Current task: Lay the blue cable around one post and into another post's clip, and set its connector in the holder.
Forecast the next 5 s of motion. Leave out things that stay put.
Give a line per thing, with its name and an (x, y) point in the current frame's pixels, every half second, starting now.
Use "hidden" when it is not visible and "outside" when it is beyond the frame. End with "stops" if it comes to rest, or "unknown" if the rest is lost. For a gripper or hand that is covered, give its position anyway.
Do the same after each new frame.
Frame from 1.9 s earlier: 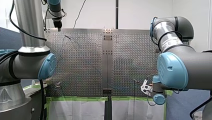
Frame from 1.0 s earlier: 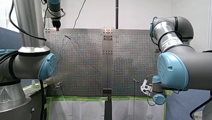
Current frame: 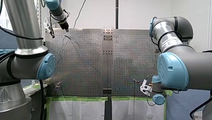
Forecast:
robot's left gripper: (66, 29) (74, 39) (82, 51) (89, 64) (95, 70) (102, 71) (104, 76) (103, 81) (104, 84) (111, 83) (116, 80)

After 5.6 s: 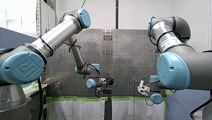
robot's left gripper: (114, 81) (114, 82) (109, 84) (111, 84) (108, 92) (111, 92) (114, 92) (115, 91) stops

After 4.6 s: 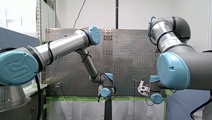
blue cable: (92, 66) (92, 66) (92, 66) (92, 66) (93, 66) (94, 66) (95, 65) (97, 65) stops
robot's left gripper: (115, 90) (114, 90) (115, 90) (115, 90) (117, 90) (122, 89) (129, 89) (131, 87) stops
robot's right gripper: (147, 88) (147, 89) (147, 89) (147, 89) (149, 89) (154, 89) (159, 90) (159, 88) (161, 87) (164, 87) (164, 86)

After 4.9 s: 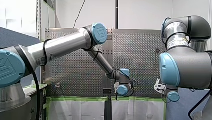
robot's right gripper: (164, 86) (165, 86) (165, 86) (165, 86) (164, 85) (164, 85) (163, 85) (163, 85) (163, 84) (161, 84) (159, 84)

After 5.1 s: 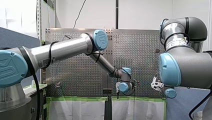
robot's left gripper: (133, 85) (136, 84) (137, 84) (136, 85) (136, 83) (133, 74) (126, 71) (123, 67) (120, 63) (117, 59) (114, 53)

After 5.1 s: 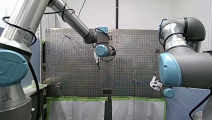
blue cable: (99, 65) (99, 65) (99, 65) (99, 65) (99, 64) (99, 64) (100, 63) (100, 62) stops
robot's left gripper: (113, 52) (106, 47) (103, 57) (100, 61) (95, 66) (89, 73) (87, 75) (87, 76) (86, 76) (85, 76) (84, 76)
robot's right gripper: (158, 84) (157, 84) (157, 84) (157, 83) (159, 82) (157, 77) (154, 68) (149, 60) (149, 55) (152, 54) (156, 53)

